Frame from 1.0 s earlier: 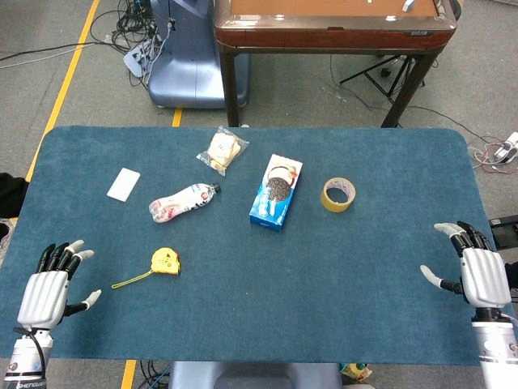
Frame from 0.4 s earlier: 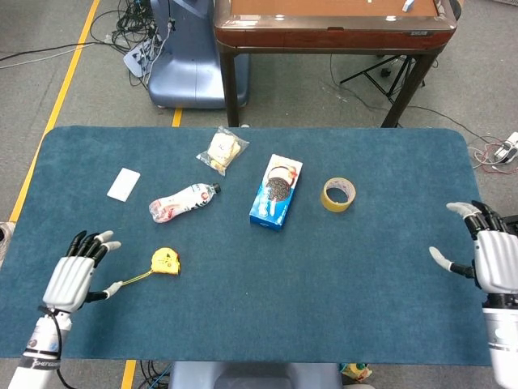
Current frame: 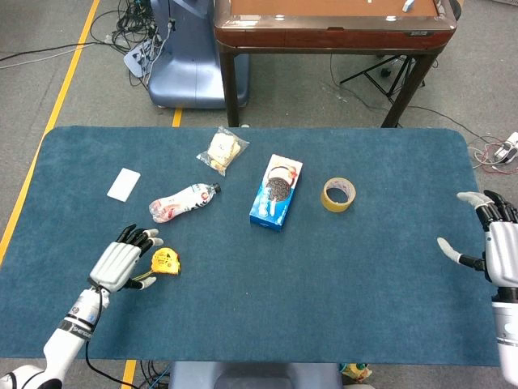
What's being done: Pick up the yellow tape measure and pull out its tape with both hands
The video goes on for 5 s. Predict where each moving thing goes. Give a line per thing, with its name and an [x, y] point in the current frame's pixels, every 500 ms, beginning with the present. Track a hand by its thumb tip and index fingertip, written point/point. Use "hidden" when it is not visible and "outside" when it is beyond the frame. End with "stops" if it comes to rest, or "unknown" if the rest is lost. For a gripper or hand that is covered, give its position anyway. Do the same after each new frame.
yellow tape measure: [165, 262] [165, 262] [165, 262] [166, 262] [170, 253] [184, 240] [203, 229] [208, 222] [205, 219] stops
left robot hand: [155, 279]/[163, 241] [159, 276]/[167, 238] [164, 276]/[171, 241] [166, 275]/[170, 246] [171, 267]/[171, 238] [186, 254]/[184, 224] [206, 244]/[203, 212] [211, 236]/[206, 205] [209, 232]/[202, 200] stops
right robot hand: [438, 238]/[457, 195] [445, 243]/[465, 200] [449, 246]/[470, 203] [448, 246]/[468, 203] [429, 245]/[447, 201] [365, 239]/[372, 190] [291, 232]/[287, 175] [241, 231]/[238, 178] [219, 232]/[216, 180] [215, 228]/[212, 174] [215, 224]/[215, 171]

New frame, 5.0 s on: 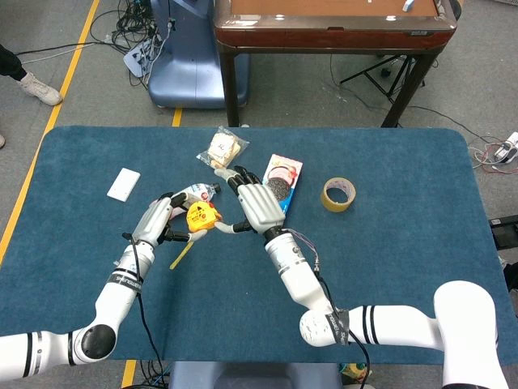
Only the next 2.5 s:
yellow tape measure: [202, 217] [198, 217] [196, 216] [194, 216] [189, 219] [183, 224]
left robot hand: [206, 231]/[201, 199] [202, 230]/[195, 199] [200, 229]/[193, 198] [198, 229]/[192, 198] [192, 232]/[186, 202] [185, 237]/[180, 207]
right robot hand: [215, 224]/[215, 171] [216, 214]/[217, 177] [223, 197]/[219, 187] [224, 197]/[224, 193] [232, 195]/[232, 191] [240, 193]/[240, 189]

